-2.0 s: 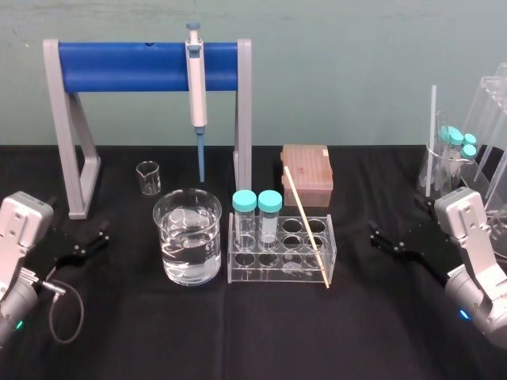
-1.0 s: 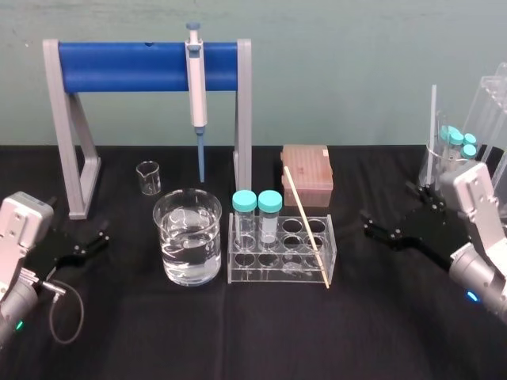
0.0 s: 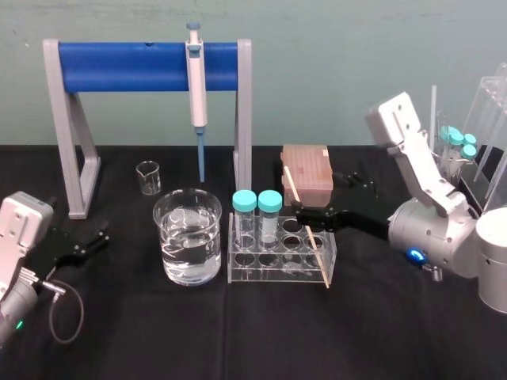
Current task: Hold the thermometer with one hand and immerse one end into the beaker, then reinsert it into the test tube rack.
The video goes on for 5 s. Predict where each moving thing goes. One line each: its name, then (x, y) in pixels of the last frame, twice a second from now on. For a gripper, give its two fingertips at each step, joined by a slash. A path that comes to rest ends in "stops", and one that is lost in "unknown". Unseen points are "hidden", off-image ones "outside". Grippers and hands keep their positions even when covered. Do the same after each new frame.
thin wooden stick (thermometer): (307, 227) (307, 227) (307, 227) (307, 227) (307, 227) (307, 227) (309, 226) (312, 225) (312, 220) (314, 217) (319, 198)
robot's right gripper: (290, 202)/(330, 178) (289, 208)/(329, 185) (282, 208)/(321, 185) (281, 205)/(319, 183) (278, 206)/(317, 183) (280, 204)/(314, 185) (290, 199)/(305, 190) (298, 196)/(301, 194) (300, 191)/(303, 189) (299, 192)/(303, 190) (308, 176)/(311, 175)

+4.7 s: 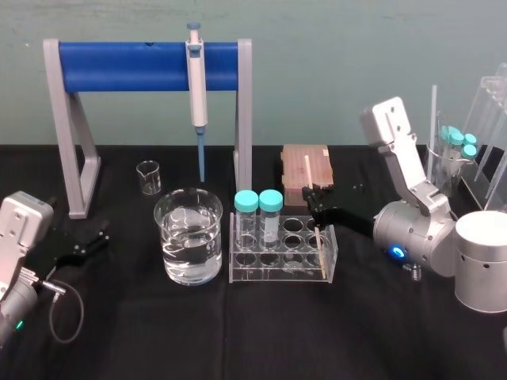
thin wooden stick (thermometer): (315, 217) (322, 185) (328, 153) (296, 114) (240, 112) (196, 122) (176, 142) (178, 153) (180, 164) (182, 173) (184, 178)
robot's right gripper: (302, 190)/(305, 188) (311, 166)/(314, 165) (323, 132)/(326, 131) (293, 80)/(297, 79) (230, 81)/(234, 79) (186, 90)/(189, 88) (162, 115)/(166, 114) (165, 130)/(168, 128) (169, 140)/(171, 138) (169, 151)/(172, 149) (170, 155)/(173, 153)

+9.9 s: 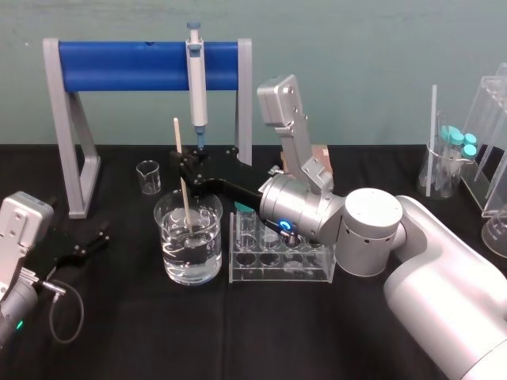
thin wooden stick (thermometer): (184, 177) (184, 177) (181, 172) (199, 132) (240, 103) (307, 113) (340, 149) (334, 171) (325, 181) (322, 191) (320, 199)
robot's right gripper: (170, 154)/(173, 152) (170, 154)/(173, 152) (169, 148)/(171, 146) (177, 121)/(180, 119) (222, 60)/(225, 58) (311, 83)/(314, 82) (337, 118)/(340, 117) (329, 143)/(332, 141) (318, 153)/(322, 151) (315, 165)/(318, 164) (311, 175)/(314, 173)

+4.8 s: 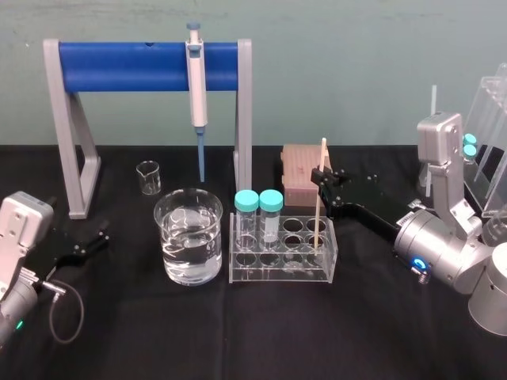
thin wooden stick (thermometer): (320, 197) (320, 203) (320, 209) (319, 215) (321, 213) (317, 216) (311, 224) stops
robot's right gripper: (312, 171)/(314, 169) (310, 180)/(313, 179) (308, 185)/(311, 184) (311, 189)/(313, 188) (311, 189)/(314, 188) (300, 191)/(318, 182) (292, 196)/(326, 178) (306, 132)/(346, 119) (370, 138)/(413, 147) (364, 154)/(406, 164) (364, 153)/(407, 162)

